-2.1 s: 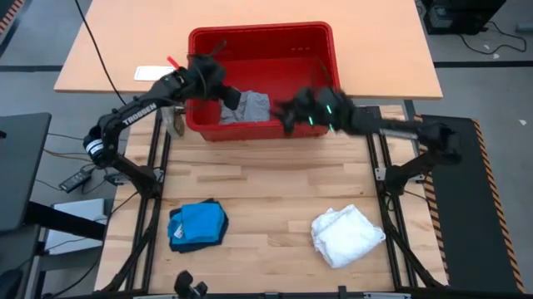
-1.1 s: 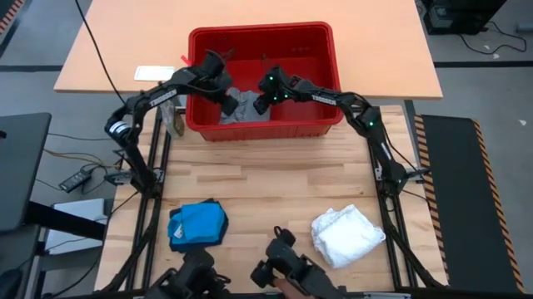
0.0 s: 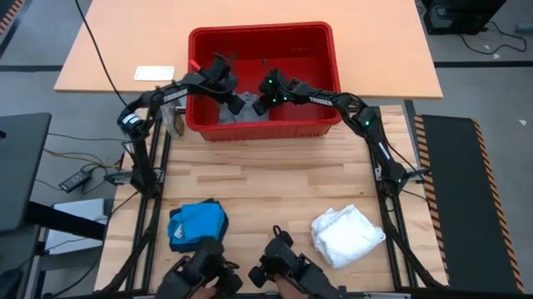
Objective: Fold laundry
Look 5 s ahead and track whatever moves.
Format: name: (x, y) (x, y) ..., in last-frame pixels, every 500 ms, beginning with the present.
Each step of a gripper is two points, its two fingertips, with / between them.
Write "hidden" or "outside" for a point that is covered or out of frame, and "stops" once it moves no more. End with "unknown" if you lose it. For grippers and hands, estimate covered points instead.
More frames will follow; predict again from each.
gray garment: (244, 110) (251, 94) (258, 78) (267, 111) (277, 164) (279, 195) (277, 220) (276, 241) stops
robot's left gripper: (235, 100)/(240, 105) (239, 112)/(241, 114) (233, 73)/(233, 73) (234, 93)/(234, 94) (245, 195)/(245, 195) (260, 266)/(260, 266) (248, 274)/(248, 278) (243, 240)/(246, 249) (256, 204)/(261, 209) (257, 205)/(261, 210) (264, 208)/(266, 212)
robot's right gripper: (257, 104)/(257, 104) (246, 88)/(247, 88) (258, 54)/(259, 54) (292, 81)/(292, 80) (297, 187)/(296, 187) (292, 254)/(291, 254) (284, 260)/(281, 253) (282, 225)/(287, 215) (297, 206)/(304, 198) (288, 200)/(294, 192) (295, 207)/(296, 197)

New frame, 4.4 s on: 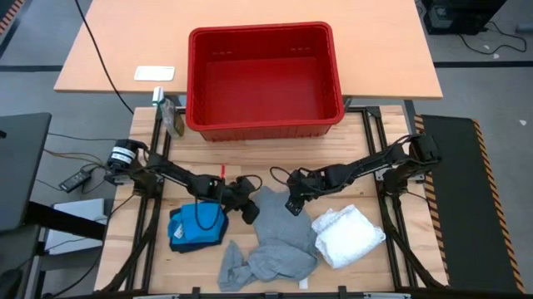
gray garment: (276, 241) (276, 243) (276, 245) (272, 235) (270, 217) (277, 173) (282, 148) (283, 199) (280, 221) (278, 229) (269, 177)
robot's left gripper: (255, 204)/(259, 209) (263, 208)/(267, 212) (265, 209)/(265, 209) (268, 209)/(268, 209) (259, 180)/(259, 180) (252, 114)/(252, 114) (254, 144)/(254, 144) (264, 217)/(264, 217) (253, 246)/(253, 246) (241, 230)/(241, 230) (235, 153)/(235, 153)
robot's right gripper: (289, 201)/(295, 193) (293, 207)/(295, 196) (293, 210)/(293, 205) (288, 205)/(288, 205) (287, 166)/(287, 166) (307, 92)/(307, 92) (302, 132)/(302, 132) (307, 209)/(307, 209) (296, 235)/(296, 235) (298, 205)/(298, 205) (291, 139)/(291, 138)

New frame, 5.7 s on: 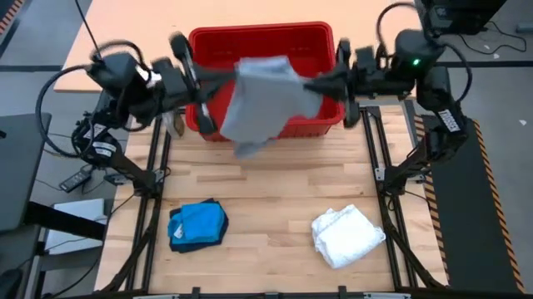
gray garment: (267, 100) (279, 184) (286, 232) (285, 217) (283, 204) (281, 199) (280, 195) (280, 192) (283, 183) (284, 163) (284, 155)
red plastic bin: (264, 81) (264, 81) (264, 81) (264, 81) (264, 81) (263, 82) (261, 86) (258, 89) (259, 83) (259, 73) (259, 69)
robot's left gripper: (237, 71)/(237, 71) (250, 226)/(250, 226) (251, 255)/(251, 255) (255, 199)/(255, 199) (259, 165)/(259, 165) (253, 142)/(253, 142) (269, 147)/(269, 147) (249, 158)/(249, 158) (258, 148)/(258, 148) (261, 107)/(261, 107) (263, 111)/(266, 116)
robot's right gripper: (305, 84)/(305, 83) (308, 210)/(308, 210) (296, 238)/(296, 238) (276, 175)/(276, 175) (274, 159)/(274, 159) (278, 150)/(278, 150) (289, 146)/(289, 146) (281, 160)/(281, 160) (291, 146)/(291, 146) (296, 114)/(296, 114) (299, 115)/(299, 115)

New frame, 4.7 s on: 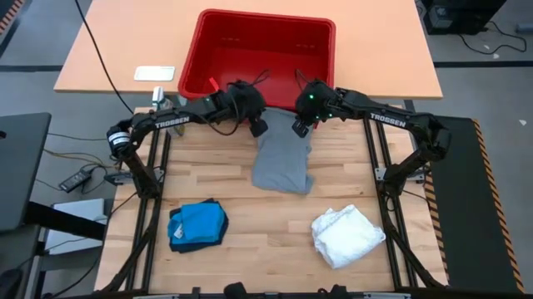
gray garment: (283, 153) (284, 157) (285, 159) (287, 158) (289, 159) (295, 166) (291, 201) (288, 228) (290, 210) (290, 211) (291, 218)
robot's left gripper: (263, 108)/(264, 108) (254, 115)/(259, 123) (262, 167)/(261, 178) (263, 171)/(262, 185) (266, 170)/(265, 183) (261, 185)/(261, 186) (272, 204)/(272, 204) (277, 210)/(277, 211) (269, 170)/(269, 171) (272, 184)/(272, 185) (271, 228)/(271, 230)
robot's right gripper: (296, 118)/(296, 118) (298, 117)/(302, 113) (295, 162)/(299, 150) (289, 186)/(291, 172) (289, 190)/(293, 176) (291, 199)/(292, 198) (302, 209)/(303, 208) (317, 224)/(316, 222) (304, 183)/(305, 182) (303, 190)/(304, 189) (302, 229)/(303, 223)

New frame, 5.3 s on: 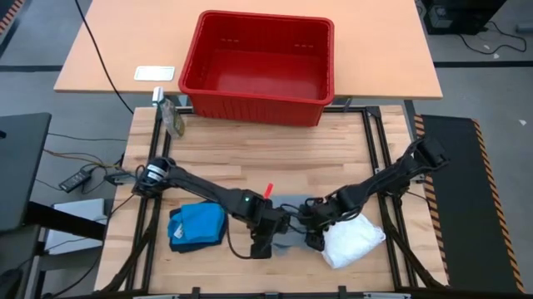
gray garment: (291, 223) (288, 223) (283, 223) (279, 219) (278, 214) (273, 210) (262, 202) (259, 201) stops
folded white garment: (349, 237) (348, 237) (348, 237) (347, 237) (347, 236) (337, 232) (319, 223) (317, 222) (315, 222) (312, 223) (296, 212)
robot's left gripper: (268, 234)/(268, 240) (277, 227)/(277, 233) (272, 247)/(272, 250) (266, 237)/(266, 238) (274, 225)/(274, 226) (289, 220)/(292, 230) (275, 203)/(280, 219) (298, 196)/(302, 210) (293, 203)/(298, 215) (297, 205)/(301, 217) (291, 182)/(294, 196)
robot's right gripper: (306, 243)/(308, 231) (298, 230)/(300, 218) (296, 241)/(296, 229) (293, 228)/(293, 215) (333, 237)/(334, 225) (338, 243)/(343, 233) (307, 226)/(313, 219) (328, 215)/(334, 207) (327, 223)/(340, 213) (316, 224)/(320, 222) (311, 220)/(312, 219)

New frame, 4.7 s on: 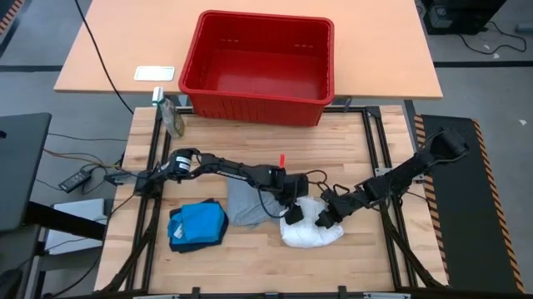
gray garment: (256, 200) (255, 200) (255, 200) (254, 200) (253, 200) (270, 201) (277, 202) (281, 204) (285, 206) (282, 198) (266, 121)
folded white garment: (311, 223) (286, 204) (261, 186) (250, 187) (250, 191) (269, 189) (277, 190) (280, 193) (283, 195) (281, 187) (268, 110)
robot's left gripper: (296, 201)/(300, 213) (289, 164)/(291, 179) (256, 124)/(261, 139) (249, 153)/(253, 167) (238, 188)/(243, 200) (256, 184)/(261, 194) (263, 187)/(268, 196) (252, 194)/(262, 201) (266, 201)/(274, 208) (273, 193)/(274, 195) (262, 125)/(262, 128)
robot's right gripper: (314, 224)/(316, 223) (309, 213)/(309, 212) (270, 178)/(271, 176) (255, 190)/(258, 188) (263, 195)/(273, 190) (285, 178)/(294, 175) (301, 191)/(313, 185) (297, 196)/(310, 191) (287, 202)/(297, 200) (283, 193)/(286, 193) (270, 125)/(270, 124)

